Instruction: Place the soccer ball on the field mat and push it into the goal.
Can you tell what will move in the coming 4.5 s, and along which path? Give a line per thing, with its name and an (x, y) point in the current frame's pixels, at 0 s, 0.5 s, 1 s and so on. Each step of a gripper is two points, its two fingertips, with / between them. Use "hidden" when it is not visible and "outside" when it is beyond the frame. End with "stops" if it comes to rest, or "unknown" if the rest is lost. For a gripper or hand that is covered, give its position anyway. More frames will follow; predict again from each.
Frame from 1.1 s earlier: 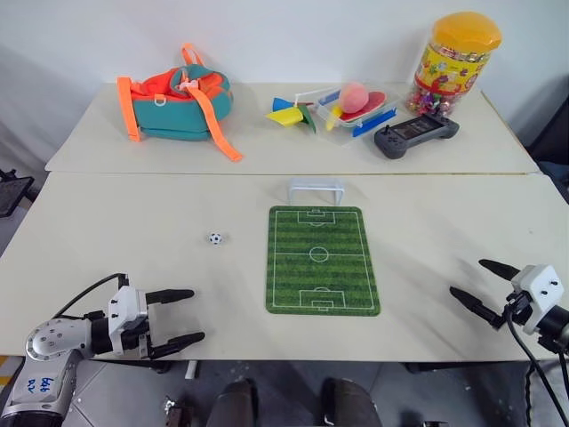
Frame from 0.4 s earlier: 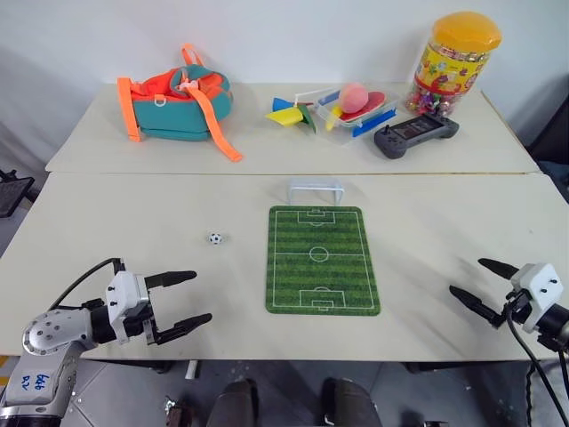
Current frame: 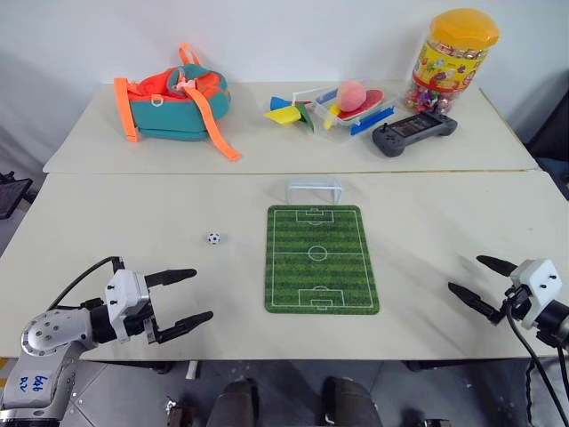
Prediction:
small black-and-white soccer ball: (215, 238) (215, 238) (220, 236) (238, 242) (261, 251) (325, 286) (335, 298) (332, 298) (332, 292) (333, 286)
left gripper: (196, 272)/(213, 314) (184, 213)/(215, 236) (204, 222)/(229, 244) (233, 233)/(247, 249) (263, 246)/(269, 259) (327, 280)/(332, 295) (338, 291)/(342, 308) (337, 283)/(339, 309) (335, 294)/(337, 310) (336, 306)/(337, 313)
right gripper: (477, 258)/(448, 284) (453, 243)/(429, 276) (437, 237)/(416, 273) (441, 242)/(421, 280) (444, 246)/(427, 286) (449, 289)/(435, 334) (459, 304)/(441, 348) (463, 302)/(444, 342) (466, 300)/(446, 340) (468, 299)/(447, 338)

